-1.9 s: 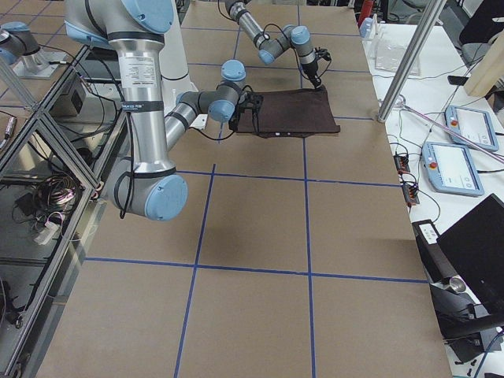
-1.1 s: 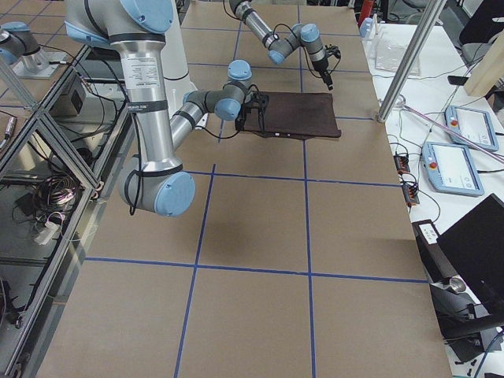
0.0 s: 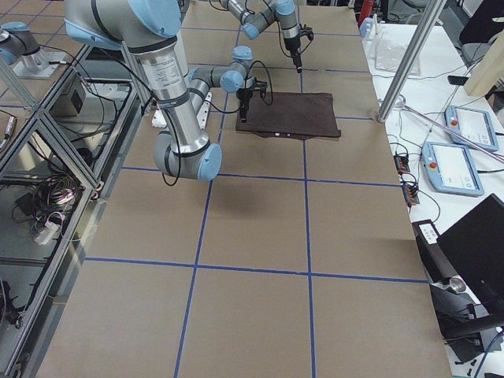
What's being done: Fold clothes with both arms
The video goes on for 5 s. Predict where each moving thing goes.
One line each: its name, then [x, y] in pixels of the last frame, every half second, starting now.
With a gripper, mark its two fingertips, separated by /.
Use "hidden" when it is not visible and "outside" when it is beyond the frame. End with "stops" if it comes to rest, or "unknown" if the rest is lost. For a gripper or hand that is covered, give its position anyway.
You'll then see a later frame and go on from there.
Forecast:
robot's left gripper: [295, 65]/[299, 73] [293, 67]/[296, 75] [293, 67]/[296, 75] [292, 67]/[296, 75] [291, 69]/[294, 77] stops
robot's right gripper: [246, 110]/[244, 122] [243, 115]/[241, 126] [242, 120]/[240, 130] [241, 123]/[240, 132] [242, 127]/[241, 136] [241, 138]/[240, 147] [252, 121]/[253, 132] [258, 115]/[259, 126] [252, 121]/[254, 131] [251, 124]/[253, 135] [252, 127]/[254, 138]

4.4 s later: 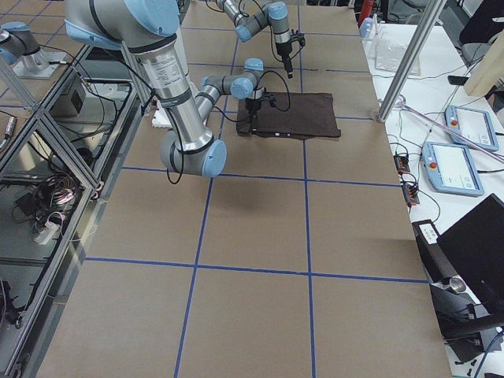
robot's left gripper: [287, 71]/[290, 78] [287, 71]/[290, 78] [287, 71]/[290, 78] [287, 71]/[290, 78] [279, 75]/[283, 82] [249, 85]/[256, 92] [238, 88]/[246, 96] [239, 90]/[245, 97] [242, 93]/[242, 93] stops
robot's right gripper: [251, 124]/[253, 134] [252, 127]/[254, 137] [253, 132]/[255, 143] [248, 145]/[251, 156] [254, 127]/[257, 140] [258, 110]/[259, 124] [258, 109]/[259, 122] [258, 109]/[259, 122] [258, 109]/[259, 122] [255, 108]/[253, 122] [250, 113]/[239, 124]

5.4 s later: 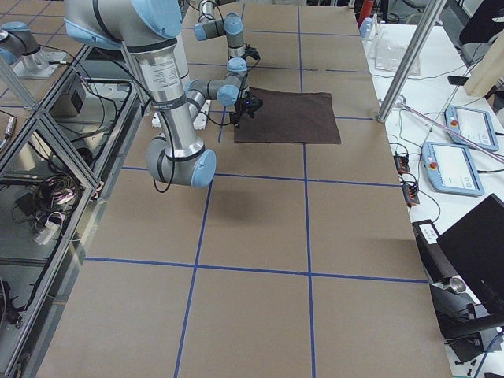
dark brown cloth garment: [287, 117] [286, 117] [286, 117] [286, 117] [285, 118] [285, 119] [282, 118] [278, 117] [275, 116] [277, 114] [280, 113]
robot's left gripper: [242, 90]/[242, 90] [242, 89]/[242, 90] [243, 89]/[243, 89] [244, 89]/[244, 89] [244, 89]/[244, 89] [244, 89]/[244, 89] [244, 89]/[244, 89] [242, 86]/[242, 87] [226, 82]/[226, 83] [225, 79]/[225, 79] [252, 74]/[252, 74]
robot's right gripper: [251, 118]/[238, 128] [248, 121]/[235, 130] [244, 123]/[232, 132] [242, 125]/[230, 134] [241, 126]/[230, 133] [240, 127]/[234, 131] [240, 125]/[240, 125] [241, 118]/[240, 118] [234, 111]/[233, 112] [234, 111]/[234, 111] [254, 108]/[253, 108]

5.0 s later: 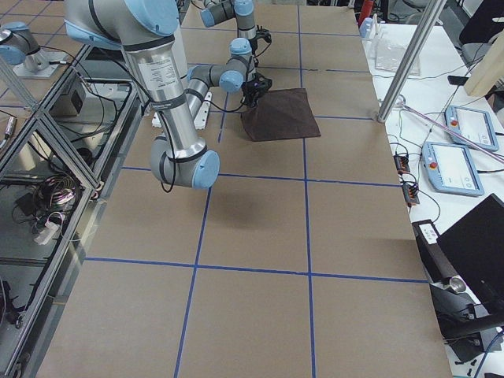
dark brown cloth garment: [280, 113] [285, 113] [287, 113] [289, 113] stops
robot's left gripper: [252, 74]/[252, 74] [269, 74]/[270, 74] [280, 76]/[280, 77] [305, 82]/[306, 82] [327, 63]/[333, 71] [328, 53]/[333, 62] [325, 20]/[325, 29] outside/[306, 2] outside/[295, 1] outside/[290, 3] outside/[286, 3]
robot's right gripper: [254, 108]/[253, 108] [271, 106]/[271, 106] [284, 108]/[284, 109] [310, 112]/[310, 113] [334, 116]/[331, 125] [343, 121]/[342, 136] [343, 163]/[347, 182] [323, 208]/[329, 233] [301, 229]/[305, 257] [296, 233]/[298, 261] [283, 243]/[283, 272]

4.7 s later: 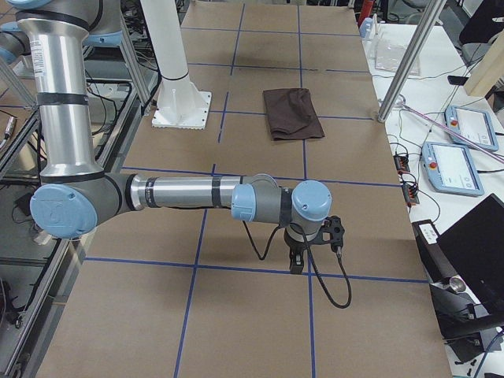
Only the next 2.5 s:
robot's left gripper: outside/[288, 3] outside/[284, 2] outside stops
robot's right gripper: [294, 237]/[294, 266] [277, 243]/[276, 272] [273, 244]/[272, 273] [271, 246]/[269, 275] [276, 244]/[273, 272] [277, 243]/[274, 272]

